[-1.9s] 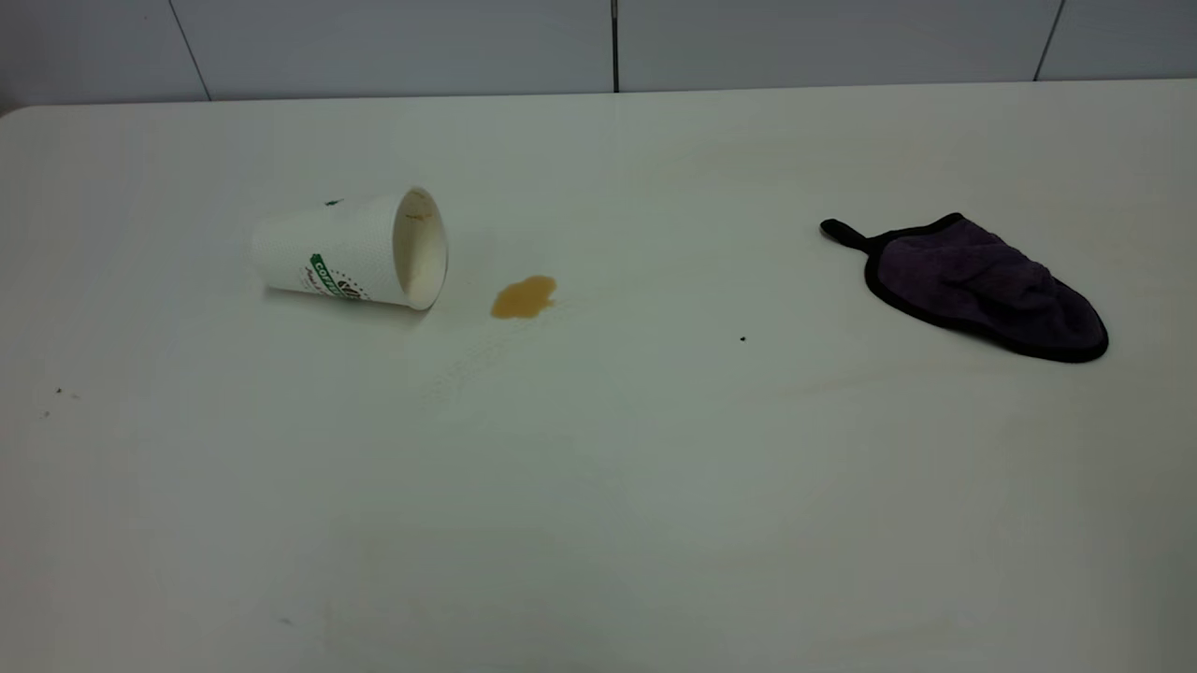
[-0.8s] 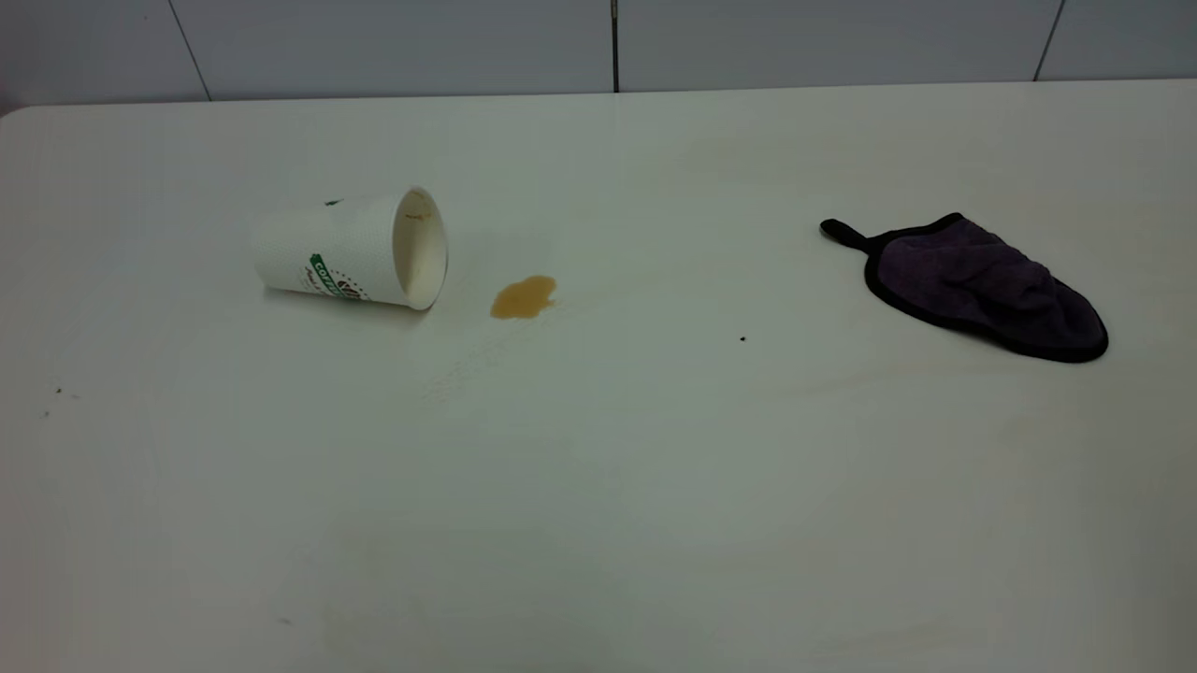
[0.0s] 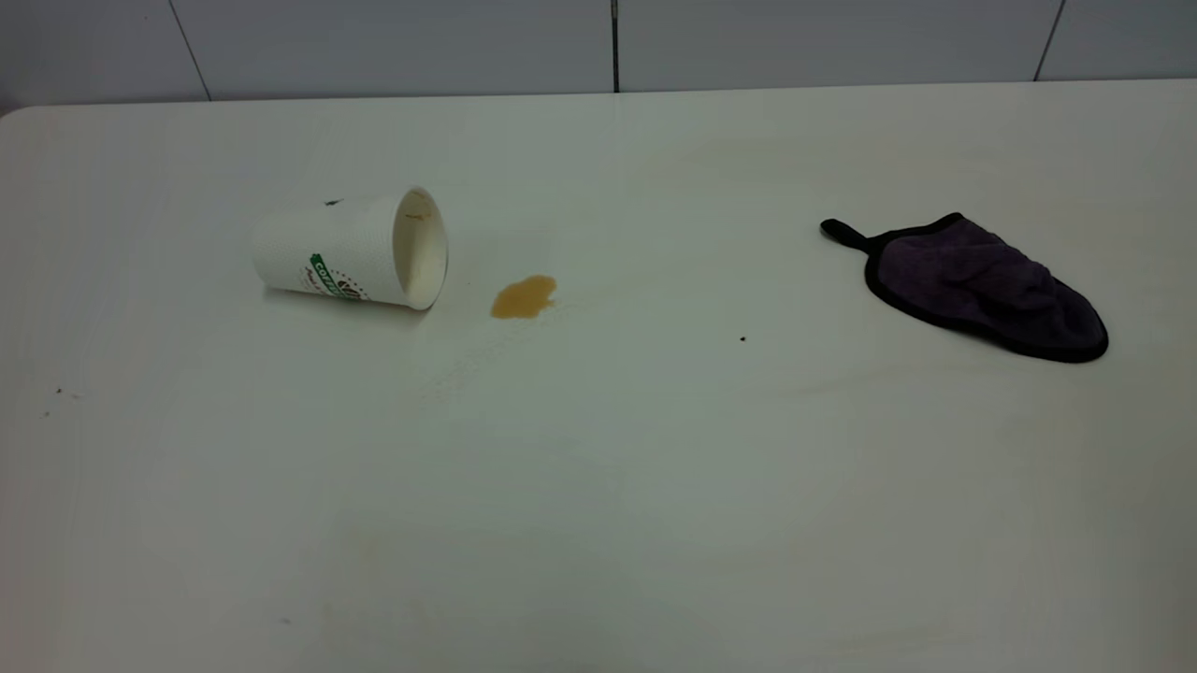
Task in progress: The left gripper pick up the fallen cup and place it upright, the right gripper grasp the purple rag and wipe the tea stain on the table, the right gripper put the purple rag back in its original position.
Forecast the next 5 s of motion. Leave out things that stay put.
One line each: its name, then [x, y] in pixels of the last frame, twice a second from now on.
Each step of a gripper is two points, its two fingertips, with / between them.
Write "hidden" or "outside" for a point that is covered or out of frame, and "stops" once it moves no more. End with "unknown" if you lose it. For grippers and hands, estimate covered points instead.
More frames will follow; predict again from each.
white paper cup: [352, 250] [352, 250] [352, 250] [352, 250] [352, 250] [339, 235] [360, 119] [356, 126] [355, 170] [363, 185] [363, 185]
robot's left gripper: outside outside outside [347, 106]/[420, 168] [354, 186]/[421, 241] [327, 199]/[348, 218] [326, 41]/[326, 41] [276, 70]/[276, 70] [307, 149]/[311, 149] [280, 162]/[344, 161] outside

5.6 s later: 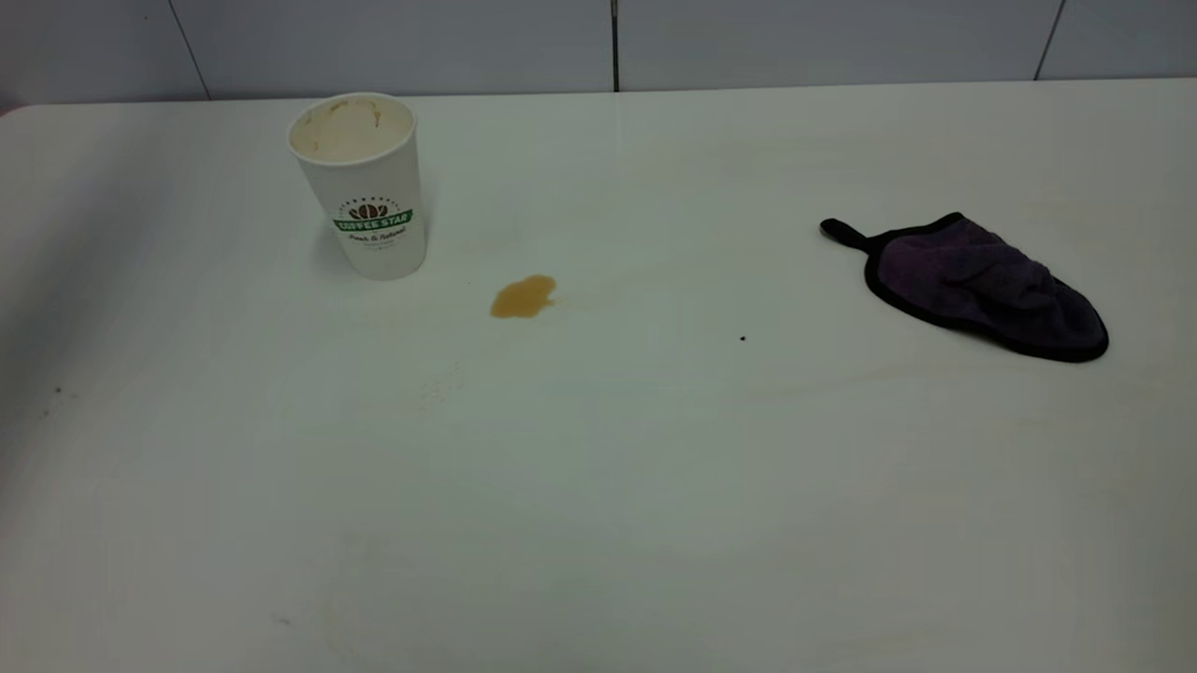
robot's right gripper: outside outside outside outside outside outside outside outside outside outside [1062, 108]/[1160, 109]

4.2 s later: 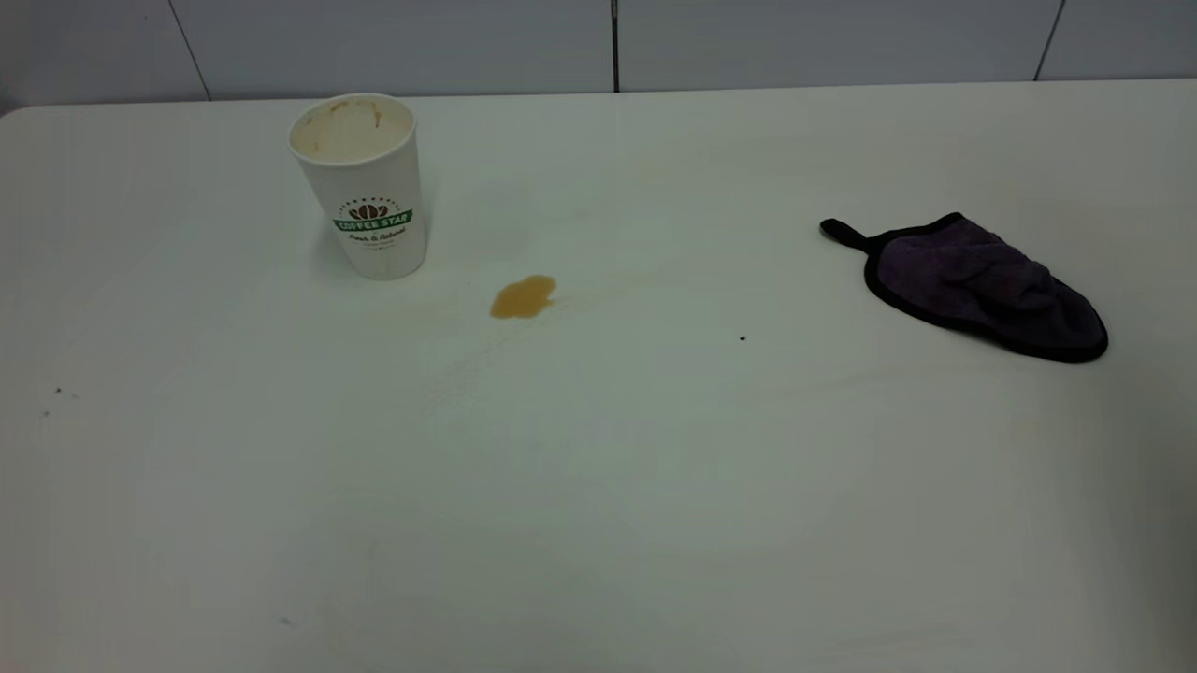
purple rag with black trim: [978, 286] [978, 286] [978, 286] [978, 286] [906, 277] [769, 268] [622, 266] [561, 295] [533, 346] [507, 338] [564, 289]
robot's right gripper: outside [1153, 24]/outside [1017, 159]/[1109, 158] [955, 237]/[1036, 235] [934, 260]/[951, 258] [734, 218]/[743, 216] [591, 242]/[600, 239] [523, 268]/[532, 265] [496, 337]/[505, 333] [459, 343]/[469, 339] [525, 259]/[534, 255]

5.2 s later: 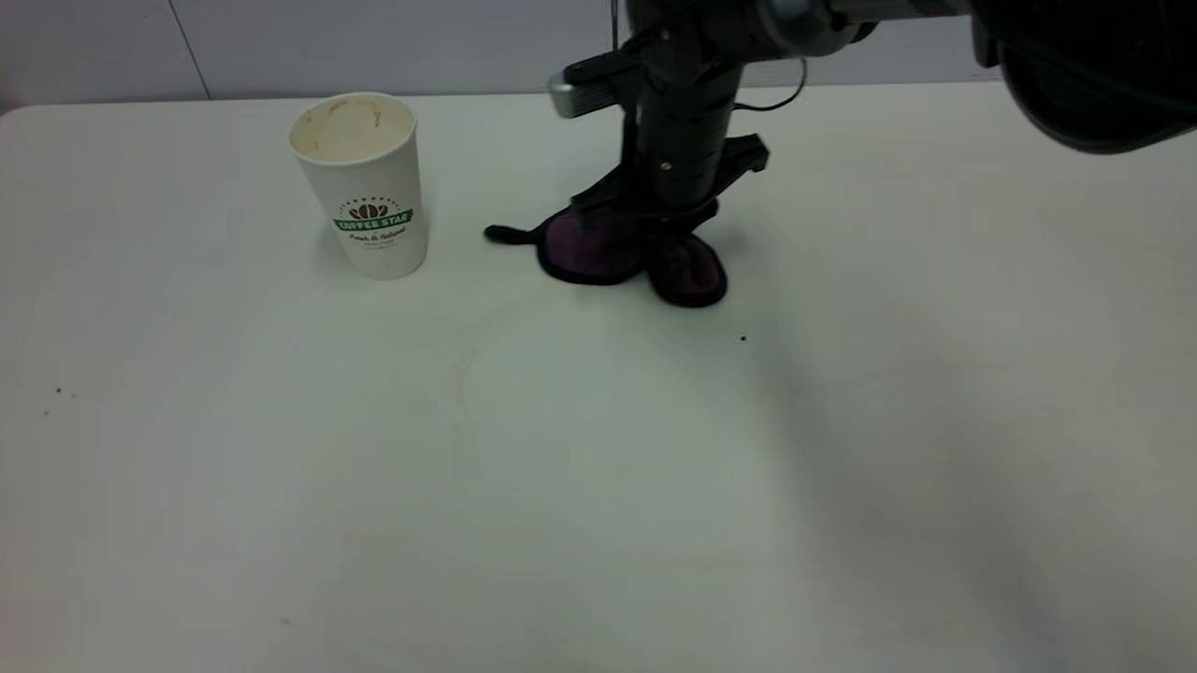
purple rag with black trim: [623, 252] [806, 225] [844, 231] [882, 237] [920, 243] stops
robot's right gripper: [616, 225]/[626, 222] [821, 211]/[832, 209] [911, 222]/[982, 214] outside outside outside stops

